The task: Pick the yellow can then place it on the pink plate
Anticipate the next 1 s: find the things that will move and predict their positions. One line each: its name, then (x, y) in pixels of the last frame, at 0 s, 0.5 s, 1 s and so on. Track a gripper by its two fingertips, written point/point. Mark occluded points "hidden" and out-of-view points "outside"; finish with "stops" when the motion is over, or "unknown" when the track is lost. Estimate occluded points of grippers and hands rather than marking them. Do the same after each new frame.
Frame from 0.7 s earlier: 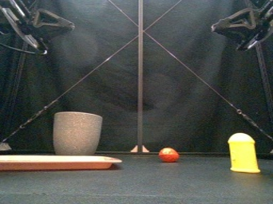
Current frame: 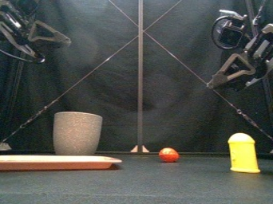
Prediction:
right gripper: (208, 85)/(209, 86) (203, 68)/(197, 92) (229, 116)/(212, 128)

